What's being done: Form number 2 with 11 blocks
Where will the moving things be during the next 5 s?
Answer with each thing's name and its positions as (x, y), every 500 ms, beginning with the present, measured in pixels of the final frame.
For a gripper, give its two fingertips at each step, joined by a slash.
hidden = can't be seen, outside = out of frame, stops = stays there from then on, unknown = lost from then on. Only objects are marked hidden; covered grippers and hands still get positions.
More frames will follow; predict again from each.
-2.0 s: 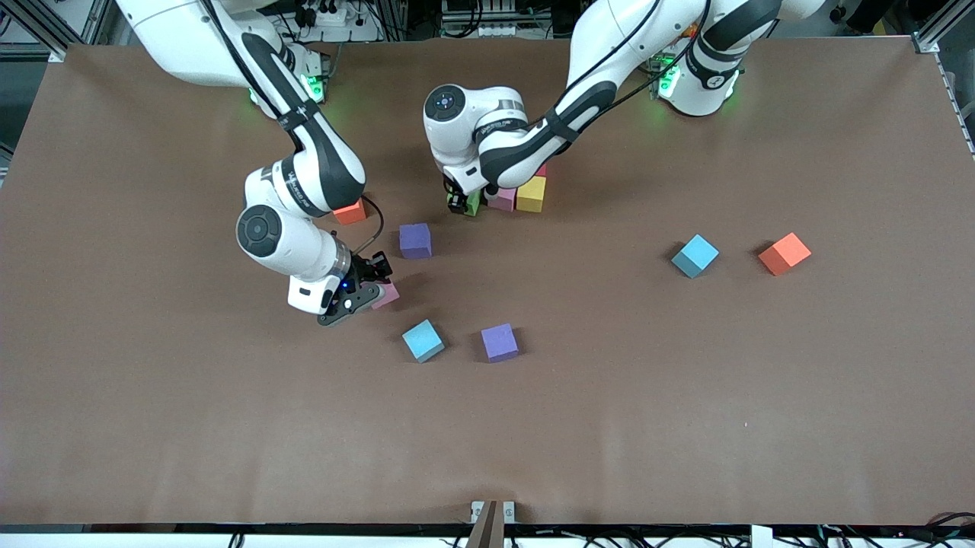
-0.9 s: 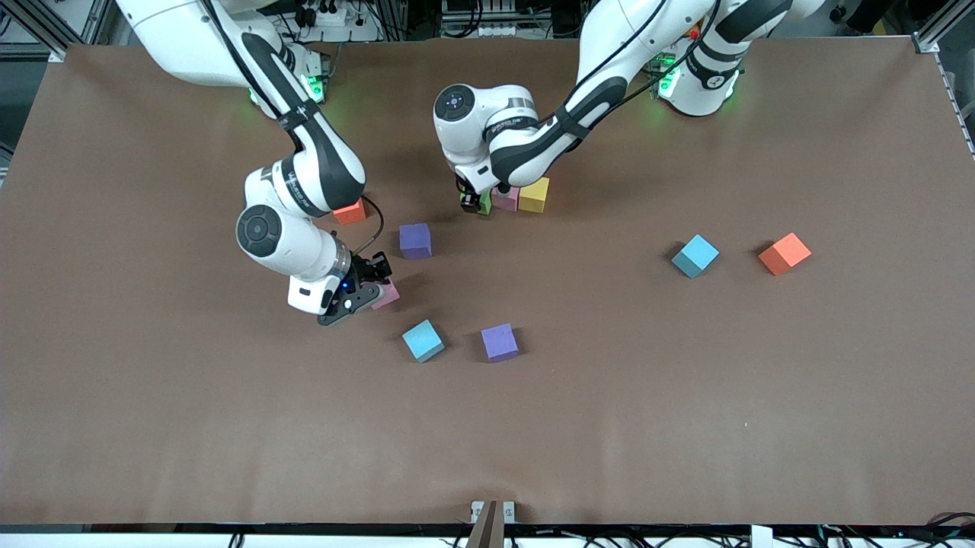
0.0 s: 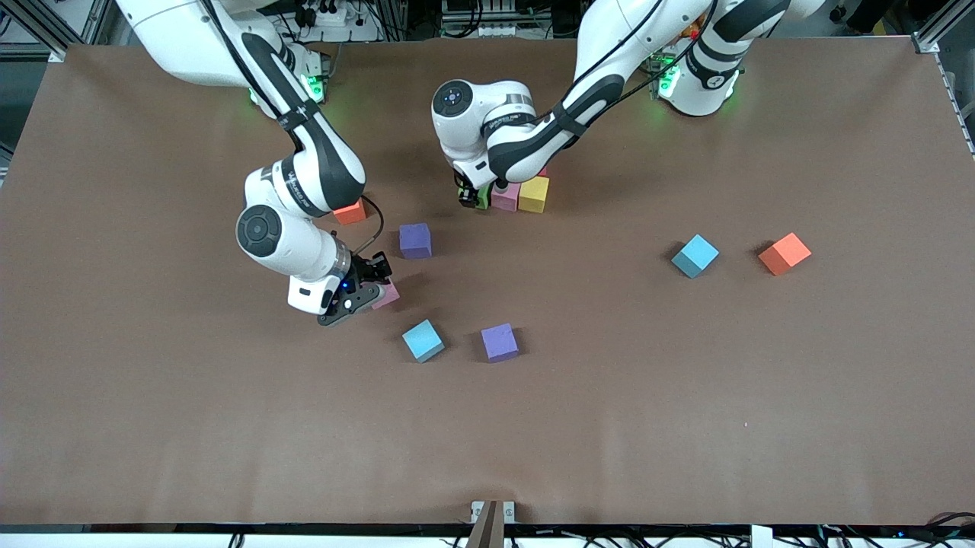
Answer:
pink block: (381, 292) (381, 292) (381, 292) (381, 293) (387, 289) (405, 272) (432, 250) (452, 235) (458, 232) (464, 230) (466, 227)
robot's left gripper: (474, 203)/(478, 182) (475, 202)/(479, 181) (472, 207)/(479, 174) (464, 195)/(472, 161) (469, 196)/(474, 161) (532, 240)/(530, 199) (663, 298)/(655, 254) (702, 289)/(699, 247) (709, 277)/(721, 238) (704, 282)/(719, 244) (743, 311)/(753, 269)
robot's right gripper: (367, 292)/(386, 282) (367, 292)/(386, 282) (367, 292)/(386, 282) (368, 293)/(386, 283) (368, 295)/(387, 284) (371, 284)/(391, 274) (424, 244)/(444, 236) (436, 236)/(457, 233) (455, 229)/(476, 228) (455, 227)/(475, 227) (448, 235)/(467, 236)

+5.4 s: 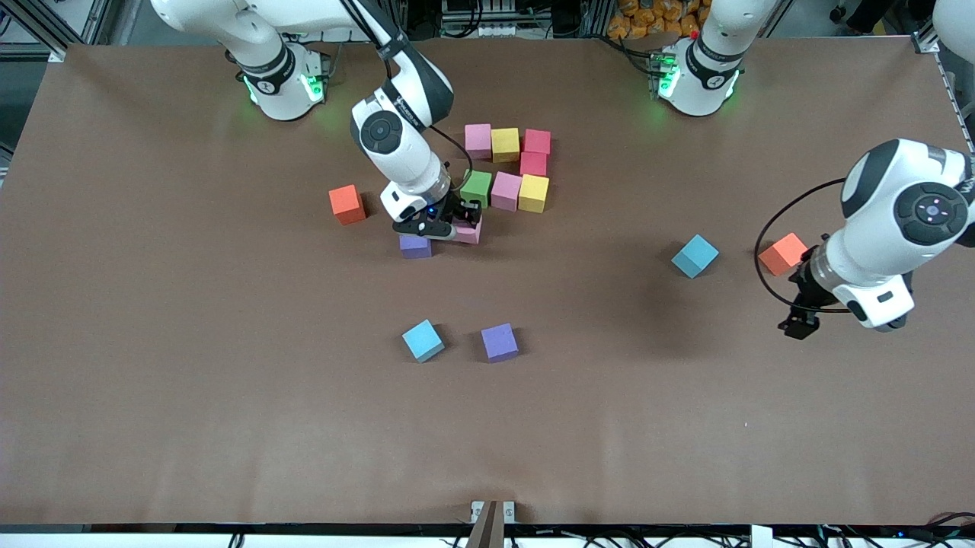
robot's left gripper: (784, 327)/(792, 282) (805, 317)/(822, 275) (782, 296)/(813, 263) (775, 269)/(815, 247) (755, 257)/(794, 237) (770, 269)/(810, 247) (789, 279)/(828, 255) (775, 280)/(813, 256) (728, 268)/(765, 245) (700, 260)/(734, 237) (677, 268)/(707, 244)
robot's right gripper: (454, 225)/(473, 226) (451, 221)/(470, 222) (455, 215)/(474, 217) (457, 216)/(476, 217) (450, 213)/(483, 215) (449, 211)/(485, 213) (406, 220)/(444, 218) (394, 226)/(432, 221) (386, 233)/(423, 227) (394, 240)/(430, 234) (401, 241)/(433, 236)

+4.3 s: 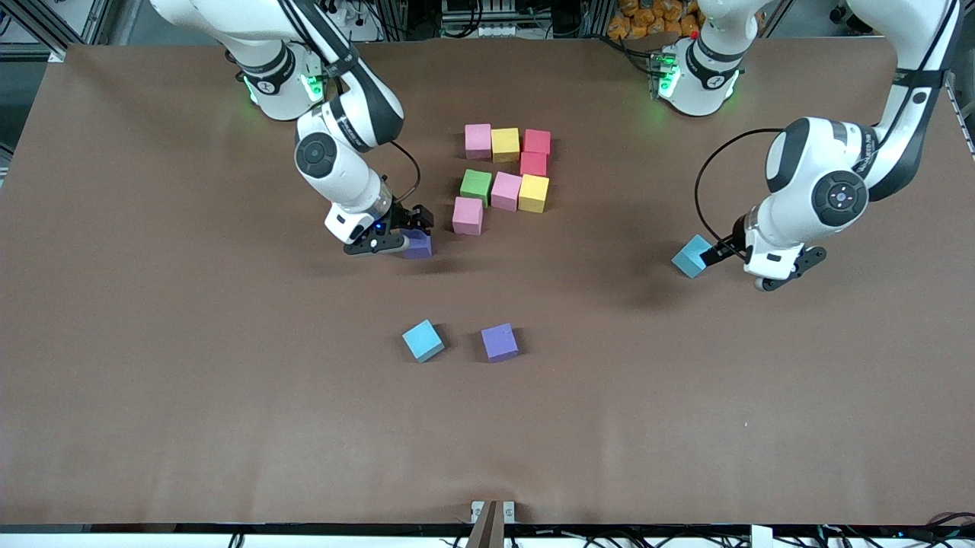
purple block: (414, 241) (416, 242) (418, 250) (426, 256) (451, 251) (459, 254) (464, 249) (465, 245) stops
light blue block: (695, 256) (695, 256) (695, 256) (695, 256) (695, 256) (699, 258) (701, 268) (685, 272) (662, 272) (641, 272) (624, 271)
robot's left gripper: (709, 258)/(745, 235) (679, 267)/(710, 244) (677, 269)/(706, 244) (685, 268)/(714, 242) (684, 268)/(712, 242) (690, 270)/(706, 252) (697, 285)/(708, 264) (682, 286)/(689, 263) (663, 289)/(664, 265) (639, 286)/(638, 261) (626, 289)/(626, 263)
robot's right gripper: (390, 238)/(426, 232) (399, 241)/(434, 235) (406, 244)/(428, 240) (407, 257)/(430, 254) (441, 246)/(463, 246) (449, 251)/(470, 252) (454, 245)/(475, 246) (454, 243)/(474, 244) (456, 240)/(477, 241) (455, 240)/(475, 241) (447, 238)/(479, 239)

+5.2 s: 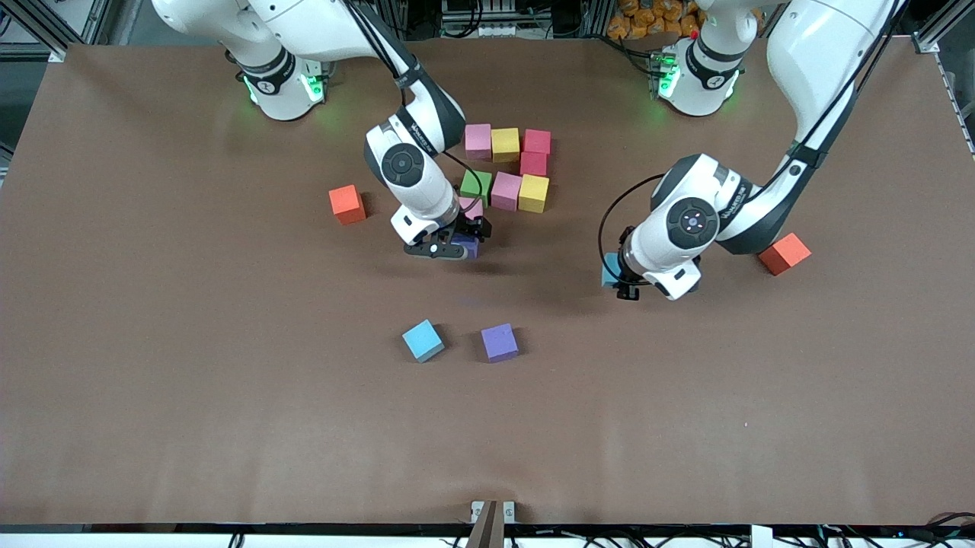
light blue block: (617, 269) (592, 269) (549, 259) (519, 251) (504, 247) (496, 243) stops
robot's left gripper: (619, 287)/(619, 261) (591, 286)/(592, 261) (547, 275)/(549, 250) (518, 267)/(520, 243) (504, 261)/(507, 238) (497, 256)/(500, 233) (495, 257)/(499, 234) (494, 258)/(497, 236) (491, 256)/(494, 233) (490, 262)/(494, 229) (488, 264)/(493, 228)
robot's right gripper: (444, 237)/(481, 239) (422, 252)/(461, 252) (365, 305)/(405, 299) (335, 345)/(375, 335) (294, 331)/(331, 316) (298, 263)/(336, 245) (305, 246)/(342, 231) (335, 224)/(370, 208) (331, 231)/(367, 214) (334, 255)/(371, 237) (338, 290)/(377, 271)

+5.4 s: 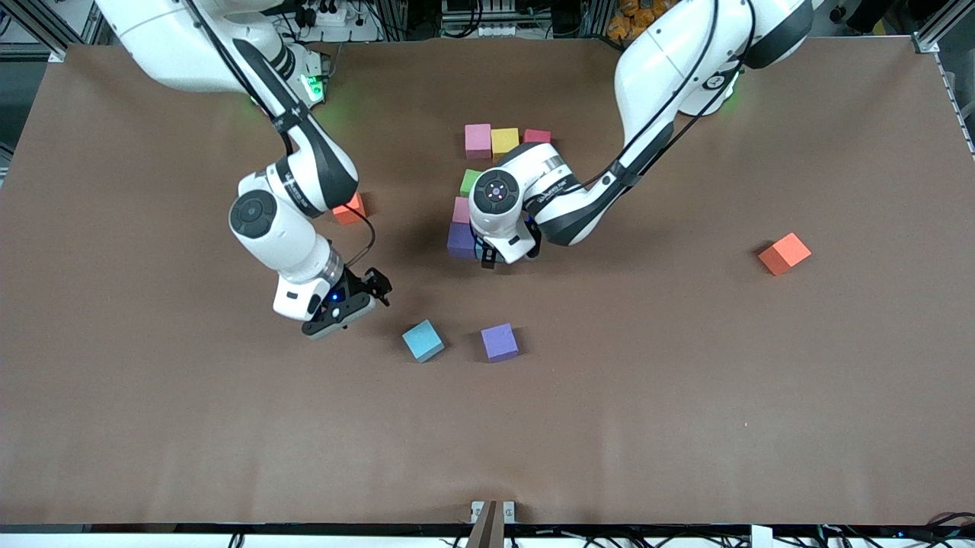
robot's left gripper: (489, 257)/(494, 220) (501, 268)/(504, 228) (545, 319)/(539, 277) (551, 349)/(540, 307) (531, 350)/(519, 310) (517, 349)/(506, 309) stops
robot's right gripper: (345, 325)/(384, 305) (350, 353)/(389, 333) (360, 367)/(400, 347) (392, 353)/(431, 334) (397, 354)/(436, 335) (398, 355)/(436, 336) (404, 352)/(441, 333) (403, 353)/(440, 335) (384, 352)/(424, 335) (314, 339)/(360, 322) (268, 322)/(316, 305)

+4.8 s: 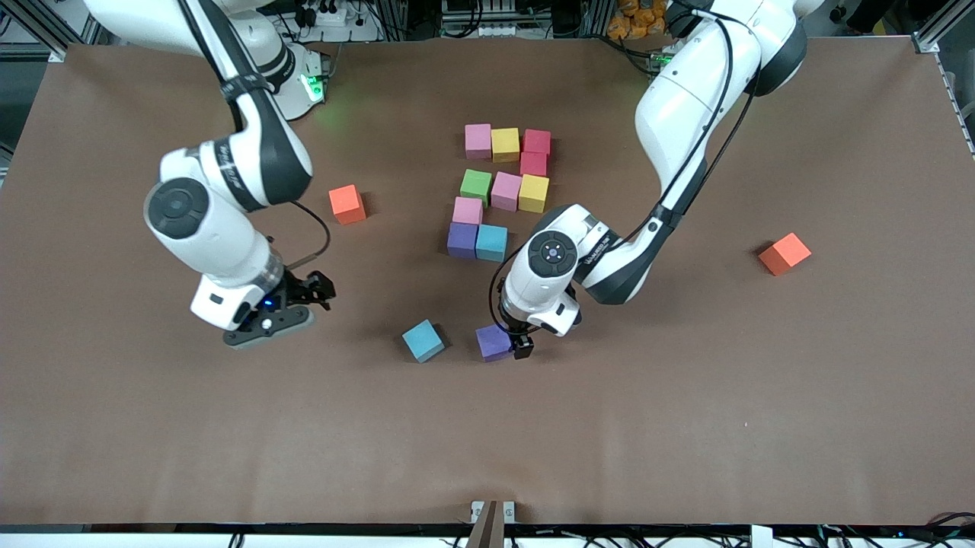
purple block: (494, 342) (494, 342) (493, 342) (492, 341) (491, 338) (491, 333) (499, 308) (507, 284) (516, 263) (519, 250) (519, 245)
robot's left gripper: (513, 349)/(502, 310) (512, 352)/(501, 312) (510, 355)/(501, 315) (505, 354)/(497, 316) (499, 350)/(493, 314) (500, 348)/(496, 323) (508, 334)/(506, 310) (520, 294)/(521, 271) (527, 276)/(530, 254) (527, 264)/(532, 243) (524, 257)/(530, 237)
robot's right gripper: (277, 324)/(325, 308) (259, 322)/(307, 307) (211, 327)/(261, 316) (208, 323)/(258, 312) (208, 325)/(258, 314) (208, 324)/(257, 314) (134, 311)/(188, 305) (41, 241)/(99, 239) outside/(59, 153) outside/(23, 144) outside/(34, 175)

